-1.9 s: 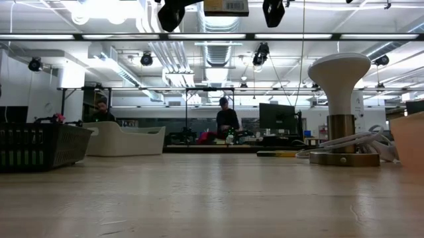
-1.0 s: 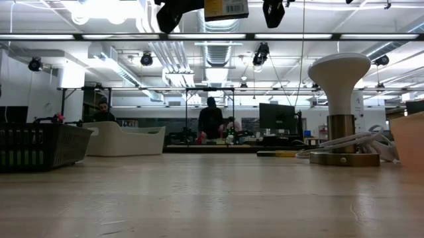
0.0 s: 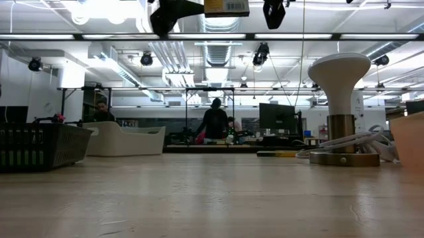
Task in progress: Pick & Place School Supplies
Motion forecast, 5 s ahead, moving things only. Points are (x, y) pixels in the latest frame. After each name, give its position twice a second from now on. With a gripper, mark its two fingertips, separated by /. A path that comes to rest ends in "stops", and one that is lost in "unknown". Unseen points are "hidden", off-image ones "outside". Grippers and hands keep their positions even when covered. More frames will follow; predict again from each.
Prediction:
yellow crayon box: (227, 3) (276, 11) (376, 0) hidden hidden hidden hidden hidden hidden hidden hidden
robot's left gripper: (207, 10)/outside (188, 13)/outside (188, 31)/(191, 8) (189, 32)/(190, 9) (190, 30)/(191, 7) (192, 27)/(194, 3) (192, 28)/(194, 5) (192, 27)/(194, 5) (194, 24)/(197, 1) (199, 13)/outside (199, 18)/outside
robot's right gripper: outside outside/(276, 2) outside outside outside outside outside outside outside outside/(405, 24) (306, 0)/(319, 18)

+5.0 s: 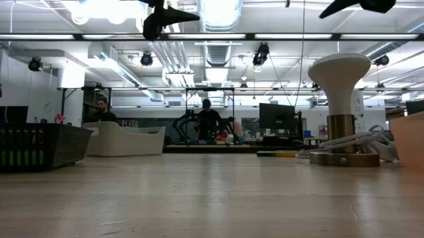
yellow crayon box: (278, 153) (278, 153) (278, 153) (278, 153) (278, 153) (278, 153) (278, 153) (278, 153) (277, 153) (275, 152) (270, 130)
robot's left gripper: (199, 18)/outside (194, 41)/(203, 21) (210, 65)/(216, 47) (225, 93)/(232, 78) (234, 96)/(241, 80) (234, 97)/(241, 81) stops
robot's right gripper: (306, 0)/(319, 18) (294, 41)/(310, 51) (294, 70)/(310, 78) (287, 96)/(302, 104) (298, 113)/(315, 121) (290, 121)/(304, 130) (296, 142)/(309, 149) (290, 152)/(300, 158) (292, 152)/(296, 154) (292, 151)/(292, 151) (277, 121)/(277, 121)

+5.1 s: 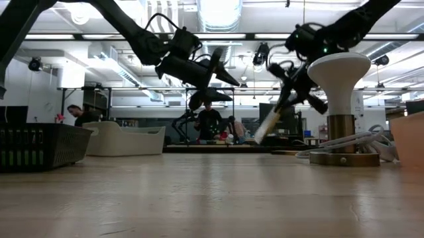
yellow crayon box: (268, 125) (280, 94) (313, 51) (341, 21) (363, 10) (380, 1) hidden hidden hidden (423, 91) (422, 89)
robot's left gripper: (231, 98)/(238, 84) (234, 90)/(237, 76) (225, 48)/(224, 37) (208, 6)/outside outside (201, 3)/outside (201, 5)/outside (201, 5)/outside (201, 5)/outside (201, 10)/outside (201, 10)/outside
robot's right gripper: (274, 113)/(274, 113) (286, 79)/(286, 79) (314, 41)/(314, 41) (342, 0)/(342, 0) outside outside outside outside outside outside outside

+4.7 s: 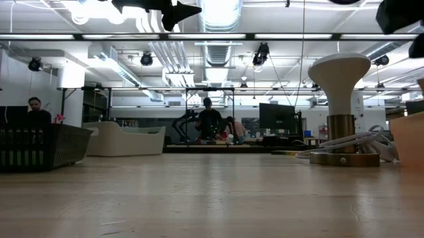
yellow crayon box: (423, 91) (422, 87) (421, 83) (420, 75) (422, 56) hidden hidden hidden hidden hidden hidden
robot's right gripper: outside outside outside outside outside outside outside outside outside outside (419, 62)/(420, 66)

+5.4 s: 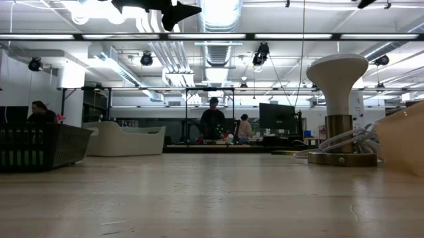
robot's left gripper: (201, 10)/outside (201, 10)/outside (201, 10)/outside (201, 10)/outside (201, 10)/outside (201, 10)/outside (201, 10)/outside (201, 10)/outside (201, 10)/outside (201, 10)/outside (205, 41)/(210, 24)
robot's right gripper: (355, 3)/(360, 9) (313, 15)/(321, 21) (282, 53)/(290, 58) (292, 76)/(300, 78) (308, 101)/(316, 102) (304, 103)/(311, 105) (303, 102)/(310, 105) (299, 100)/(304, 102) (295, 97)/(300, 99) (288, 93)/(292, 95) (285, 95)/(286, 95)

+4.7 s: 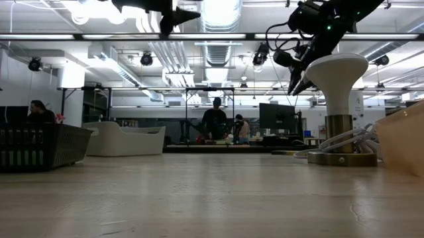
yellow crayon box: (290, 153) (290, 153) (290, 153) (290, 153) (290, 153) (282, 153) (277, 153) (277, 153) (276, 153) (268, 154) (258, 155)
robot's left gripper: (200, 15)/outside (212, 58)/(219, 42) (227, 79)/(232, 63) (227, 81)/(232, 65) (227, 82)/(232, 66) (227, 82)/(232, 66) (226, 84)/(232, 69) stops
robot's right gripper: (288, 94)/(292, 96) (289, 97)/(289, 97) (295, 109)/(295, 109) (294, 135)/(294, 135) (293, 147)/(293, 147) (293, 152)/(293, 152) (270, 146)/(270, 146) (269, 142)/(269, 142) (293, 149)/(293, 149) (285, 152)/(285, 152) (262, 150)/(262, 150)

